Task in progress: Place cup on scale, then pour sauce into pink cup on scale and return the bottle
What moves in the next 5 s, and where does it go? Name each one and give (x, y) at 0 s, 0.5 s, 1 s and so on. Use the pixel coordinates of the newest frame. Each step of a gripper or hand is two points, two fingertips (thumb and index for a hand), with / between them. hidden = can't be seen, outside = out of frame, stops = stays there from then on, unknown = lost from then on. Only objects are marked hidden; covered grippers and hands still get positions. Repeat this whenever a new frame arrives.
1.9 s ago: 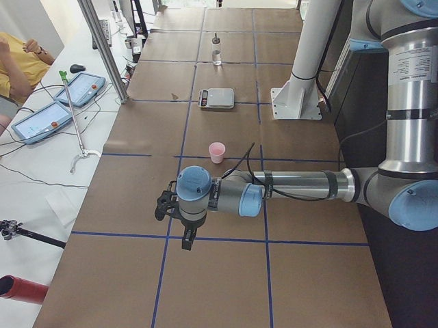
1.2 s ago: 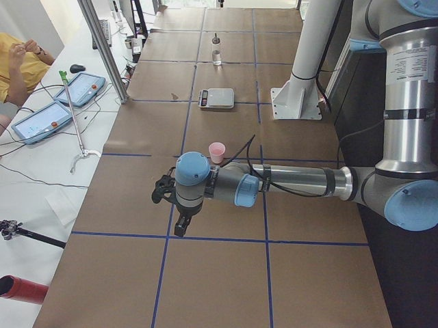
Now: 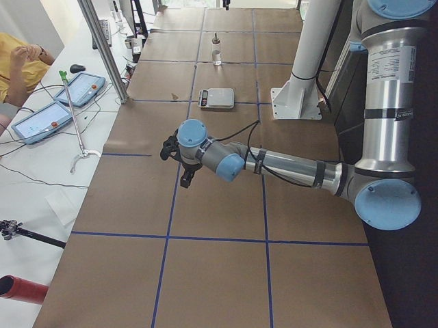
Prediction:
pink cup: hidden hidden (217, 152) (217, 152) (217, 148) (216, 121) (216, 94) (216, 87) stops
robot's left gripper: (189, 182)/(198, 163) (207, 164)/(211, 146) (213, 165)/(215, 148) (214, 165)/(216, 150) (218, 160)/(218, 155) (211, 130)/(211, 129) (216, 95)/(216, 94) (222, 90)/(222, 90) (222, 91)/(222, 91) (221, 92)/(221, 92) (224, 90)/(221, 82)

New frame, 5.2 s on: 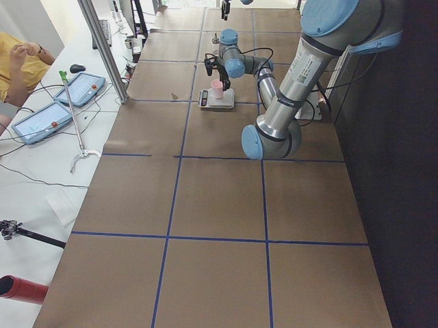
robot's left gripper: (224, 90)/(222, 81) (221, 92)/(219, 82) (209, 99)/(209, 87) (196, 111)/(200, 99) (182, 134)/(191, 121) (173, 147)/(183, 133) stops
robot's right gripper: (226, 21)/(224, 19) (227, 36)/(225, 34) (229, 49)/(227, 45) (228, 53)/(226, 47) (225, 50)/(223, 43) (223, 51)/(222, 44) (221, 52)/(220, 45) (220, 52)/(220, 44) (219, 52)/(219, 45) (217, 54)/(217, 46) (215, 54)/(215, 46)

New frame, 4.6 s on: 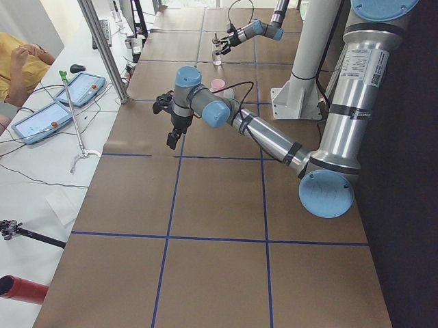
clear glass sauce bottle: (216, 51) (214, 49) (212, 48) (210, 47) (210, 50) (211, 53) (210, 55) (210, 55) (209, 56) stops
robot's right gripper: (217, 54)/(216, 46) (215, 53)/(214, 47) (211, 49)/(210, 43) (206, 49)/(205, 42) (206, 55)/(205, 47) (208, 60)/(206, 50) (211, 62)/(208, 51) (211, 61)/(207, 51) (209, 62)/(206, 53) stops

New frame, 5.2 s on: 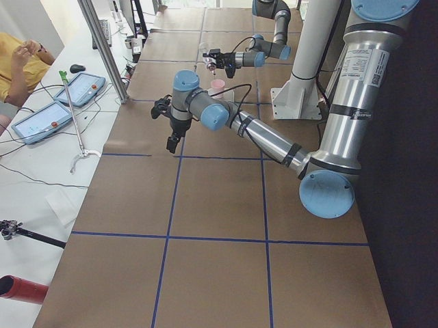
clear glass sauce bottle: (208, 59) (208, 59) (209, 59) (209, 59) (212, 58) (214, 58) (216, 57) (217, 54) stops
robot's right gripper: (206, 62)/(203, 55) (206, 62)/(203, 55) (206, 61)/(203, 54) (207, 64)/(205, 55) (210, 69)/(208, 58) (212, 66)/(210, 56) (214, 59)/(214, 52) (214, 55)/(215, 50) stops

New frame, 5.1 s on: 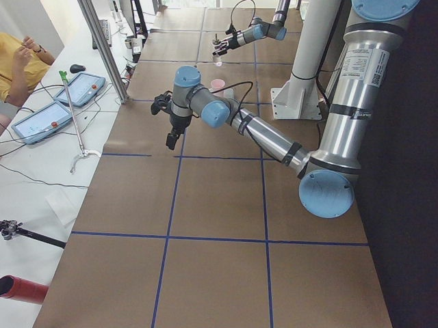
hand on the left: (29, 49)/(27, 46) (28, 49)/(26, 45) (27, 48)/(26, 45) (28, 49)/(27, 45) (29, 49)/(28, 46) (30, 50)/(29, 47) (33, 52)/(33, 49) (35, 53)/(36, 50) (33, 53)/(34, 50) (28, 52)/(28, 48) (23, 51)/(22, 47)
hand on the right: (25, 39)/(23, 44) (25, 40)/(23, 44) (25, 41)/(23, 44) (26, 41)/(23, 45) (26, 42)/(23, 45) (27, 43)/(23, 46) (29, 45)/(26, 49) (31, 48)/(28, 52) (29, 48)/(25, 51) (24, 47)/(20, 49) (19, 45)/(15, 47)
robot's left gripper: (172, 148)/(181, 134) (172, 148)/(181, 134) (172, 148)/(182, 133) (172, 148)/(181, 133) (172, 148)/(181, 133) (172, 147)/(181, 132) (172, 146)/(182, 132) (175, 153)/(183, 138) (180, 166)/(188, 150) (173, 185)/(184, 167) (166, 213)/(175, 192)
robot's right gripper: (214, 53)/(215, 48) (214, 54)/(215, 48) (214, 55)/(216, 49) (214, 55)/(216, 49) (218, 56)/(220, 48) (226, 56)/(227, 48) (233, 52)/(233, 43) (236, 48)/(235, 39) (230, 40)/(229, 30) (224, 23)/(223, 14) (222, 10)/(221, 3)

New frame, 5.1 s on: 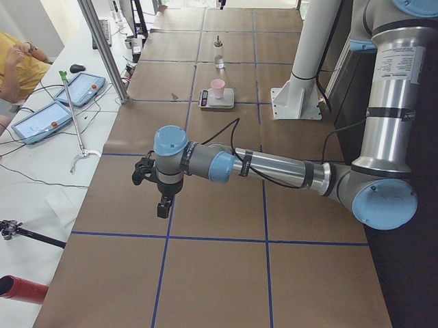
hand on the left: (23, 51)/(21, 46) (28, 54)/(29, 54) (34, 56)/(36, 58) (40, 58)/(43, 60) (47, 59)/(49, 62) (49, 60)/(52, 63) (43, 64)/(46, 67) (33, 69)/(35, 73) (34, 71)/(37, 74) (37, 74)/(40, 76) (40, 76)/(43, 77)
hand on the right: (18, 45)/(14, 47) (20, 44)/(17, 47) (27, 46)/(25, 50) (37, 50)/(36, 54) (46, 53)/(47, 59) (46, 57)/(48, 62) (39, 57)/(42, 63) (32, 53)/(35, 61) outside outside outside
robot's left gripper: (166, 216)/(174, 194) (165, 225)/(173, 202) (173, 221)/(178, 198) (174, 222)/(182, 199) (173, 229)/(181, 205) (168, 231)/(177, 207) (163, 226)/(172, 203) (171, 237)/(180, 212) (174, 239)/(181, 215) (179, 237)/(185, 212) (179, 235)/(186, 211)
robot's right gripper: (222, 9)/(221, 2) outside (221, 0)/outside (223, 2)/outside (224, 3)/outside stops

